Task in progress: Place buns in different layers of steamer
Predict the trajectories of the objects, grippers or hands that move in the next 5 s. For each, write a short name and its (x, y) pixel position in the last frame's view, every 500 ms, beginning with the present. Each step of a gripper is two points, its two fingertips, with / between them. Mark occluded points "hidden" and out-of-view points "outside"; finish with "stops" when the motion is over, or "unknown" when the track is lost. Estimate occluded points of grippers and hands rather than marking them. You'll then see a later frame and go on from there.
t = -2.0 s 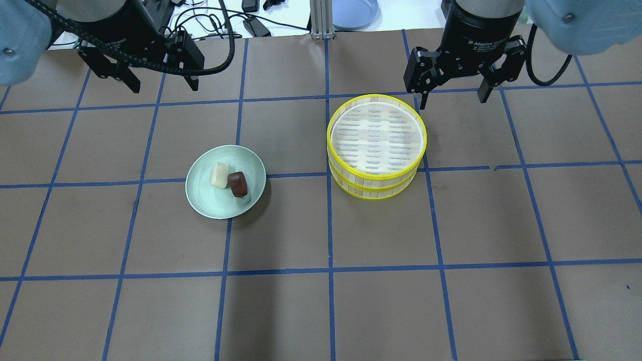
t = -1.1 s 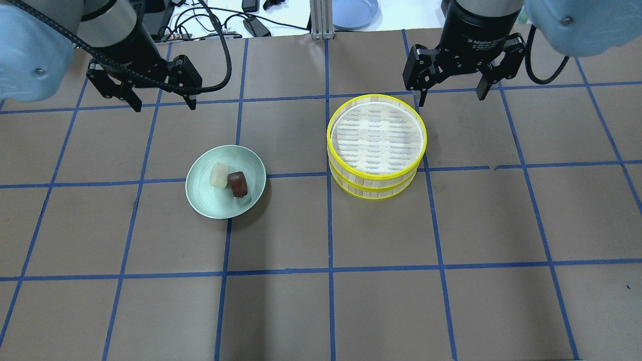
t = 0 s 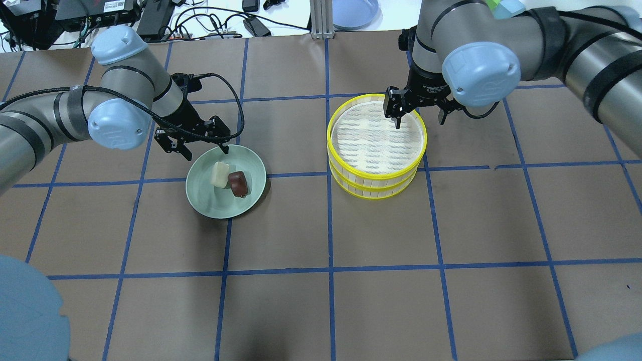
yellow-rimmed steamer tier: (376, 140) (376, 141) (376, 142) (407, 132) (438, 122) (488, 126) (510, 130) (516, 133) stops
white bun: (219, 175) (219, 175) (219, 175) (219, 176) (219, 176) (216, 171) (238, 154) (274, 132) (325, 142) hidden (377, 157)
robot's left gripper: (193, 159)/(226, 152) (197, 169)/(230, 163) (200, 175)/(232, 169) (204, 176)/(230, 171) (211, 176)/(225, 174) (215, 174)/(218, 174) (216, 142)/(217, 142) (262, 119)/(264, 119) (323, 139)/(325, 139) (355, 154)/(357, 154) (348, 160)/(367, 154)
robot's right gripper: (400, 126)/(441, 122) (407, 137)/(439, 135) (422, 140)/(427, 139) (431, 129)/(434, 129) (481, 118)/(485, 118) (553, 121)/(557, 120) (571, 124)/(575, 124) stops

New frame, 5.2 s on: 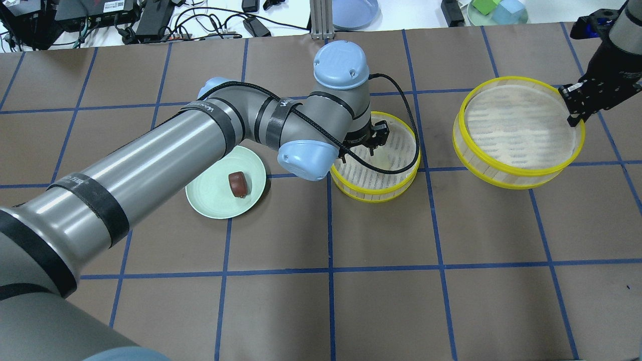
yellow-rimmed steamer tier: (519, 132) (518, 132) (516, 132) (464, 131) (413, 130) (396, 133) (387, 137) (379, 142) stops
brown bun: (238, 185) (238, 185) (238, 185) (238, 185) (238, 185) (239, 172) (241, 157) (242, 141) (264, 130) (307, 129) (352, 135)
robot's left gripper: (345, 159)/(369, 152) (302, 137)/(329, 132) (228, 146)/(261, 143) (207, 172)/(242, 168) (215, 189)/(250, 181) (230, 188)/(247, 184) (234, 173)/(237, 172) (236, 140)/(239, 140) (259, 126)/(263, 125) (303, 128)/(307, 127) (353, 136)/(356, 134)
robot's right gripper: (575, 124)/(579, 124) (575, 124)/(579, 124) (574, 123)/(578, 123) (540, 119)/(544, 119) (465, 124)/(469, 123) (430, 137)/(433, 137) (424, 139)/(428, 139) (423, 140)/(427, 139) (420, 129)/(438, 128) (435, 96)/(484, 95) (452, 90)/(506, 89)

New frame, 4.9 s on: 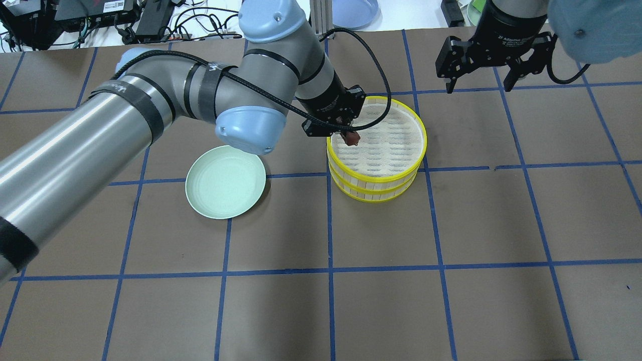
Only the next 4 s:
brown bun: (349, 133) (364, 141) (370, 146) stops
robot's left gripper: (347, 134)/(350, 131) (363, 141)/(367, 138) (355, 145)/(378, 127) (329, 131)/(364, 106) (239, 114)/(280, 103) (163, 97)/(209, 95) (130, 91)/(181, 91) (135, 102)/(186, 102) (137, 107)/(187, 107)
robot's right gripper: (452, 90)/(505, 89) (452, 93)/(506, 92) (453, 104)/(507, 102) stops

